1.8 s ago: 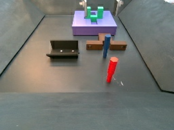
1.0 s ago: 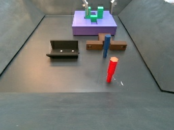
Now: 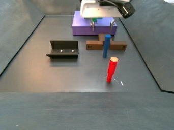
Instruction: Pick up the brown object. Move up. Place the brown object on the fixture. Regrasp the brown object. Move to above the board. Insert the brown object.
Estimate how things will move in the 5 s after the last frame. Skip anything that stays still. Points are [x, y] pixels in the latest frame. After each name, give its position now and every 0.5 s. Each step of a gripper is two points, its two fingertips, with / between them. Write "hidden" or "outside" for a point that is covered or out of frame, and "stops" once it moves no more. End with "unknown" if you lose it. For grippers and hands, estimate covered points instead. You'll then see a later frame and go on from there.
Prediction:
brown T-shaped block: [106, 43] [106, 43] [106, 43] [106, 43] [106, 43] [106, 43] [107, 43] [105, 42] [105, 41] [105, 40] [106, 33]
gripper: [93, 29]/[109, 29] [97, 34]/[113, 33] [96, 35]/[112, 35] [96, 37]/[112, 37] [96, 38]/[112, 37] [96, 38]/[112, 37] [101, 38]/[108, 37] [99, 37]/[106, 37] [99, 36]/[107, 36] [100, 35]/[107, 35] [102, 28]/[109, 28]

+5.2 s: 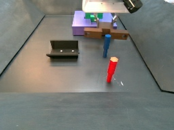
brown T-shaped block: [106, 31] [92, 22] [83, 16] [74, 13] [68, 16] [63, 24] [58, 32] [57, 39] [58, 43] [60, 45] [60, 45]
gripper: [100, 26]/[108, 27] [89, 16]/[97, 16] [80, 9]/[88, 10] [72, 1]/[80, 2] [65, 0]/[74, 1] [59, 6]/[68, 7] [55, 19]/[64, 20] [53, 27]/[62, 28] [55, 32]/[64, 33] [48, 27]/[68, 29] [45, 19]/[66, 22]

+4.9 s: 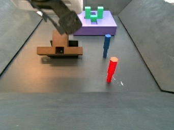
gripper: [45, 19]/[66, 22] [44, 19]/[65, 21] [42, 18]/[63, 19] [42, 16]/[64, 18] [43, 13]/[65, 17] [45, 19]/[66, 24] [46, 25]/[66, 28] [48, 30]/[67, 31] [50, 35]/[69, 36] [50, 36]/[69, 37] [49, 37]/[68, 38]

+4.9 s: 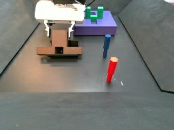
brown T-shaped block: [59, 45] [59, 45] [59, 45] [59, 45] [59, 45] [60, 43] [58, 43] [54, 27] [51, 11] [48, 2] hidden
gripper: [49, 37]/[68, 37] [49, 38]/[68, 38] [49, 38]/[68, 39] [49, 38]/[69, 39] [50, 39]/[69, 39] [56, 38]/[64, 38] [54, 38]/[63, 38] [54, 36]/[63, 37] [51, 23]/[61, 23] outside outside

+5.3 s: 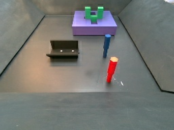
brown T-shaped block: hidden hidden hidden hidden hidden hidden [95, 2] [95, 5] [96, 8] [95, 8] [95, 9]
gripper: outside outside outside outside outside outside outside outside outside/[97, 1] outside/[95, 1] outside/[95, 1]

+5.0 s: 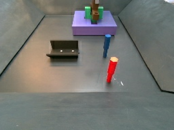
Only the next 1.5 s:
brown T-shaped block: [95, 9] [95, 10] [95, 11] [95, 13]
gripper: outside/[95, 1] [95, 0]/[95, 3] [94, 1]/[95, 4] [94, 3]/[95, 5]

